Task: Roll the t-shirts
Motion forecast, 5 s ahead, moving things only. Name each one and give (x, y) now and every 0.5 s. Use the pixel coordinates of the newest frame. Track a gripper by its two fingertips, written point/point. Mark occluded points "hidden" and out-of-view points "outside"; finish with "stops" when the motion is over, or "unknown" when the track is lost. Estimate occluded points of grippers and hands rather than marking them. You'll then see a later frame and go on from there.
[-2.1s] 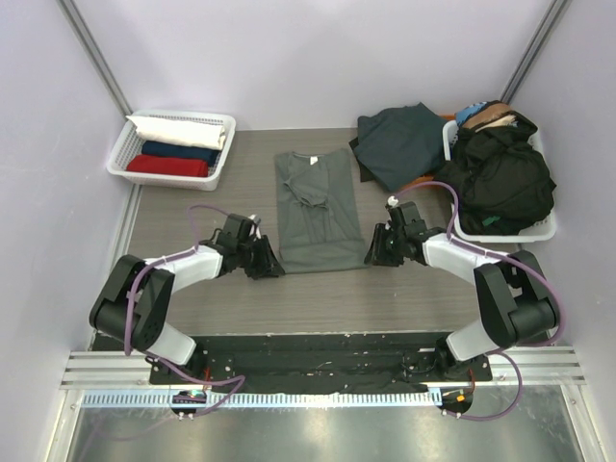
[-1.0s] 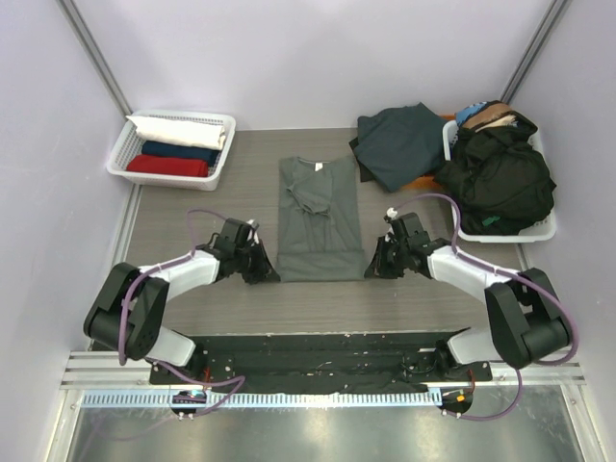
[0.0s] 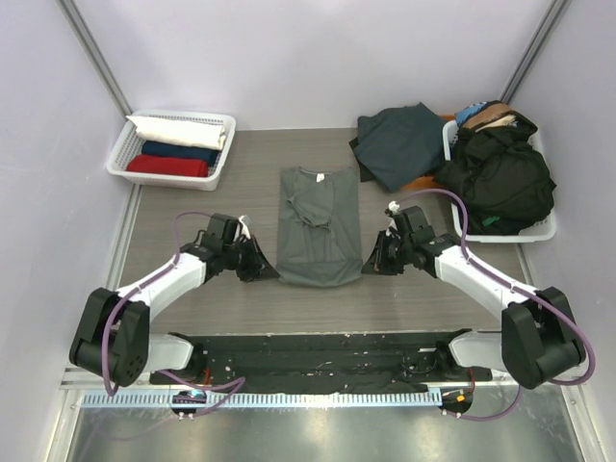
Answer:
robot's left gripper: (277, 275)/(278, 275) (277, 259)/(277, 259) (279, 249)/(279, 249) (277, 245)/(277, 245) (274, 248)/(279, 243) (277, 232)/(278, 231) (298, 247)/(298, 246) (293, 250)/(293, 250) (290, 250)/(290, 250) (289, 250)/(290, 250) (280, 252)/(286, 249)
robot's right gripper: (365, 270)/(365, 270) (364, 253)/(364, 253) (367, 249)/(367, 249) (365, 237)/(365, 237) (363, 234)/(373, 239) (358, 226)/(358, 226) (323, 249)/(323, 249) (340, 246)/(340, 246) (354, 240)/(354, 240) (367, 245)/(369, 245) (371, 239)/(379, 242)

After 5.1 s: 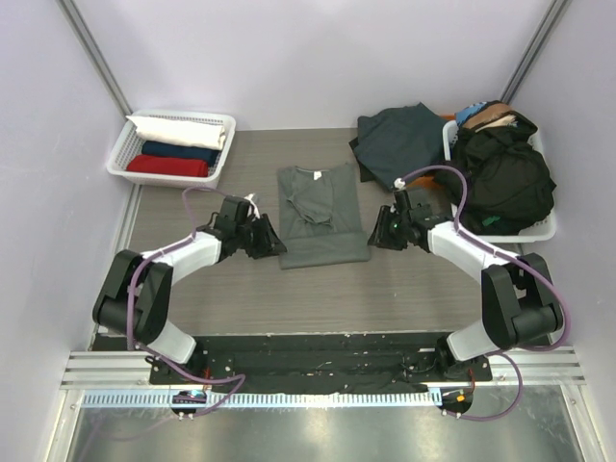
grey t-shirt: (321, 217) (321, 217) (321, 217) (321, 217) (321, 229) (322, 238) (323, 238) (323, 235) (323, 230) (324, 227) (325, 225)
robot's left gripper: (278, 252)/(286, 249) (278, 268)/(286, 265) (282, 269)/(286, 267) (285, 267)/(285, 267) (280, 275)/(280, 275) (278, 285)/(278, 285) (282, 276)/(283, 275) (283, 262)/(284, 262) (280, 251)/(280, 250) (282, 242)/(283, 241) (281, 243)/(283, 242)
robot's right gripper: (369, 243)/(377, 245) (369, 254)/(378, 255) (366, 258)/(374, 260) (366, 261)/(366, 261) (367, 273)/(367, 273) (368, 283)/(368, 283) (367, 287)/(367, 287) (366, 268)/(366, 268) (366, 254)/(366, 254) (367, 246)/(367, 246) (369, 242)/(369, 242)

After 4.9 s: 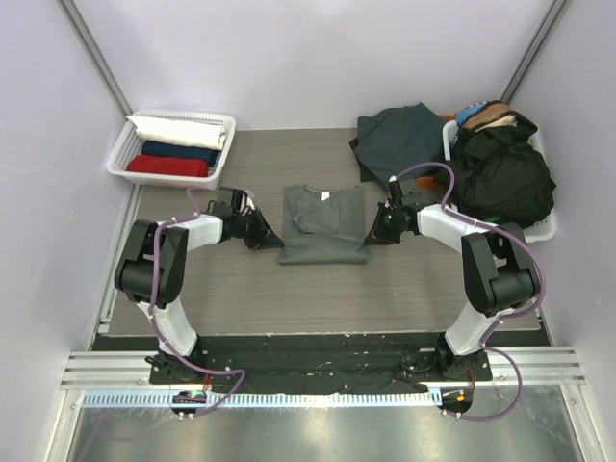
grey t-shirt: (324, 225) (325, 225) (325, 225) (325, 225) (325, 225) (325, 225) (325, 225) (325, 225) (325, 225) (326, 229) (328, 240)
robot's left gripper: (282, 244)/(283, 243) (277, 237)/(282, 234) (299, 235)/(299, 234) (307, 246)/(307, 246) (304, 245)/(304, 244) (302, 244)/(302, 243) (282, 245)/(290, 242) (278, 266)/(286, 263) (283, 262)/(284, 261) (282, 263)/(283, 263) (281, 278)/(281, 278)
robot's right gripper: (368, 242)/(368, 242) (366, 230)/(375, 233) (343, 235)/(343, 235) (323, 249)/(323, 249) (341, 243)/(341, 243) (361, 245)/(362, 245) (370, 244)/(378, 246) (367, 264)/(376, 265) (364, 261)/(372, 262) (366, 263)/(366, 263) (369, 281)/(369, 281)

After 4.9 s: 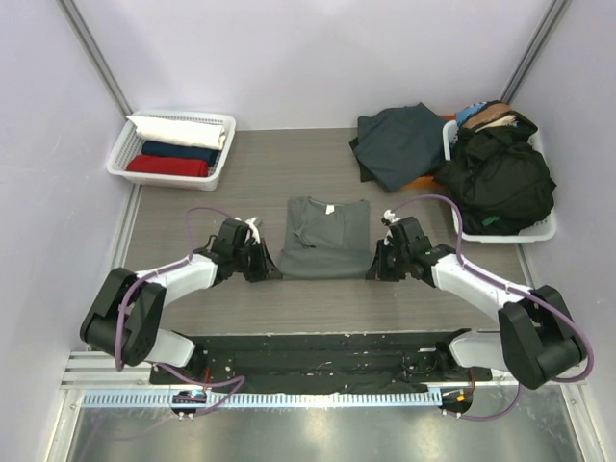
grey t-shirt: (327, 240) (329, 240) (331, 238) (333, 231) (339, 223) (346, 214) (349, 213) (349, 216) (339, 232) (331, 248) (333, 248)
robot's left gripper: (281, 276)/(281, 276) (286, 271)/(286, 271) (284, 257)/(284, 257) (288, 240)/(288, 240) (295, 224)/(295, 223) (302, 208)/(302, 208) (305, 208)/(305, 208) (296, 232)/(296, 232) (286, 257)/(286, 257) (277, 271)/(277, 270) (279, 251)/(279, 251)
robot's right gripper: (369, 277)/(369, 277) (368, 280)/(368, 280) (367, 266)/(367, 266) (373, 253)/(373, 253) (377, 244)/(377, 244) (383, 235)/(383, 235) (383, 238)/(383, 238) (382, 254)/(382, 254) (378, 271)/(378, 271) (377, 279)/(377, 279) (377, 270)/(377, 270)

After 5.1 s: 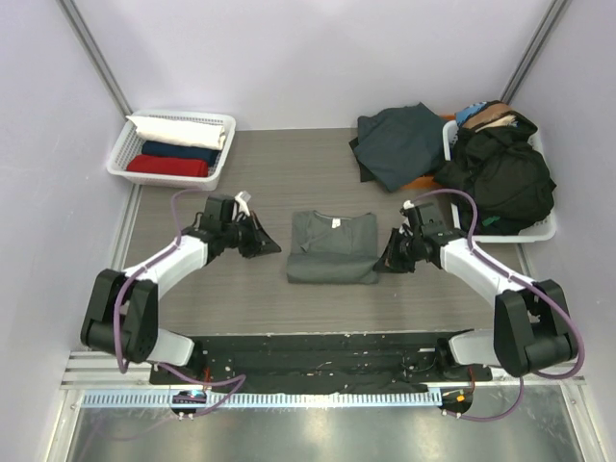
robot's left gripper: (279, 249)/(280, 249) (281, 248)/(286, 244) (284, 281)/(292, 277) (288, 279)/(295, 276) (295, 276)/(296, 276) (294, 276)/(294, 276) (290, 262)/(291, 262) (286, 264)/(287, 264) (283, 261)/(289, 257) (298, 245)/(299, 245) (303, 252)/(303, 252)
robot's right gripper: (377, 269)/(377, 269) (374, 258)/(378, 259) (378, 257)/(384, 259) (376, 259)/(384, 261) (377, 261)/(377, 261) (379, 269)/(379, 269) (377, 262)/(377, 262) (377, 264)/(377, 264) (374, 255)/(381, 258) (346, 248)/(346, 248) (336, 251)/(336, 251)

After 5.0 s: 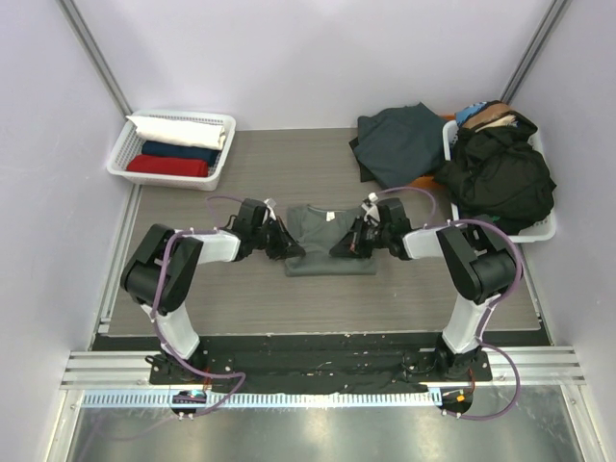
grey t-shirt: (331, 241) (332, 240) (332, 240) (332, 240) (338, 253) (343, 267) (345, 270) (345, 270) (351, 270) (356, 272) (360, 273)
robot's left gripper: (303, 252)/(304, 252) (304, 250)/(304, 250) (294, 235)/(296, 234) (295, 252)/(296, 252) (316, 219)/(316, 219) (314, 212)/(319, 210) (250, 218)/(255, 212) (234, 213)/(238, 207) stops
robot's right gripper: (333, 251)/(333, 251) (356, 250)/(356, 250) (367, 248)/(367, 248) (361, 258)/(361, 258) (333, 286)/(333, 286) (316, 270)/(327, 267) (290, 276)/(310, 266) (295, 265)/(311, 257) (315, 266)/(328, 258) (334, 270)/(334, 270) (331, 269)/(331, 269)

